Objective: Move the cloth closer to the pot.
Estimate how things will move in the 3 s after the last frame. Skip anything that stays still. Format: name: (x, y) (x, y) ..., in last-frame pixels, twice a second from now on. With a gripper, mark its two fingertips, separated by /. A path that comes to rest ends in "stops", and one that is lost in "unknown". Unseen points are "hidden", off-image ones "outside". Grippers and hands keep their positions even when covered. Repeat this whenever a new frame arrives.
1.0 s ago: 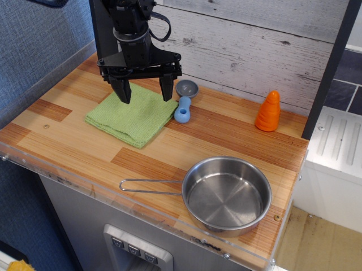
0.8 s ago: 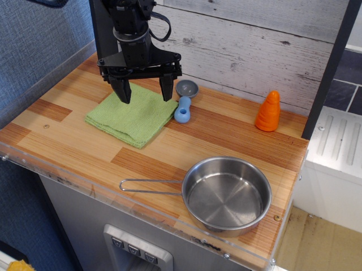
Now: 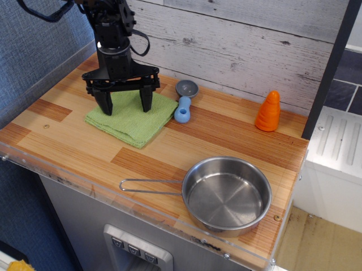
green folded cloth: (133, 115) (135, 120) (139, 131) (152, 149) (164, 161) (158, 163) (157, 163)
gray scoop with blue handle: (185, 100) (188, 101) (193, 102) (188, 103) stops
black robot gripper: (109, 115)/(147, 111) (111, 122)/(148, 120) (114, 132)/(152, 130) (126, 148)/(166, 149) (137, 160)/(178, 161) (127, 154)/(171, 153) (119, 139)/(164, 137)

